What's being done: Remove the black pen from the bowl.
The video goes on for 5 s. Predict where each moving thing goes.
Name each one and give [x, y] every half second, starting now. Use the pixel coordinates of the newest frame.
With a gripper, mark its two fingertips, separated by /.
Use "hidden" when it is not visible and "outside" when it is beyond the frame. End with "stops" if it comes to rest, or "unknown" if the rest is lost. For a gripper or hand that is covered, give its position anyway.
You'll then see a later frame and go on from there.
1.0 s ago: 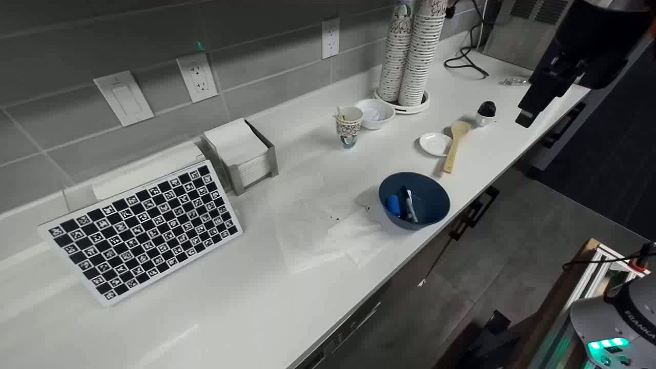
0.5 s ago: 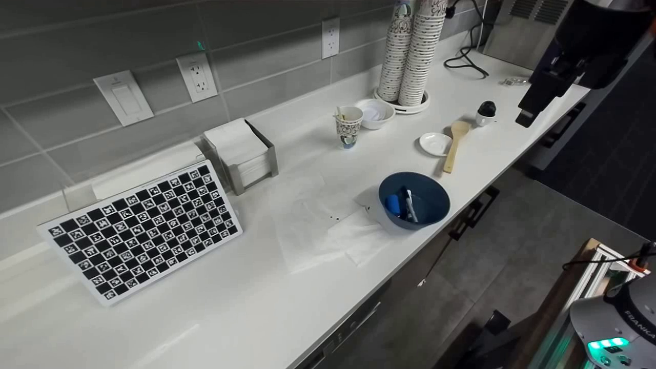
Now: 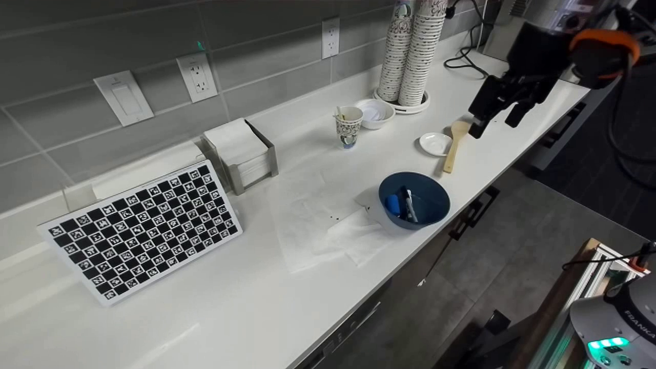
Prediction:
black marker pen: [403, 204] [403, 204] [403, 204] [403, 204] [403, 204] [403, 204] [408, 204] [414, 185] [447, 171] [455, 163] [478, 132]
gripper: [510, 124]/[475, 134] [467, 164]/[429, 166] [453, 169]/[416, 167] [435, 188]/[401, 183] [419, 206]/[401, 204] [421, 209]/[404, 207] [414, 208]/[410, 207] [414, 185]/[409, 184] [450, 172]/[445, 170] [457, 165]/[453, 162] [481, 136]/[478, 134]

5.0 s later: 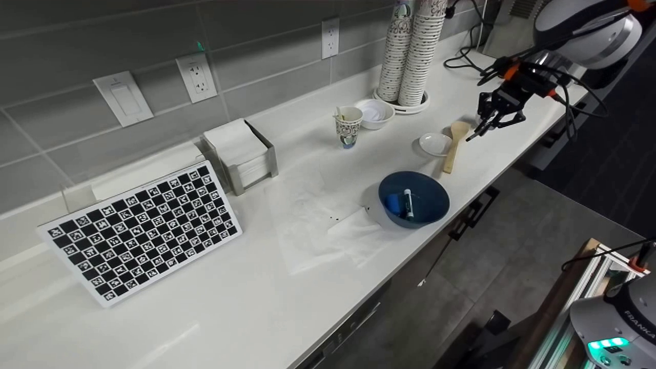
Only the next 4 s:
black marker pen: [478, 132] [465, 131] [458, 132] [454, 133] [449, 135] [443, 138] [441, 143] [438, 147] [437, 150]
gripper: [481, 136]/[478, 134] [466, 134]/[462, 133] [466, 132]/[462, 131] [460, 135]/[456, 134] [453, 134]/[449, 133] [447, 139]/[443, 138] [444, 143]/[440, 143] [448, 148]/[437, 145] [462, 137]/[437, 131]

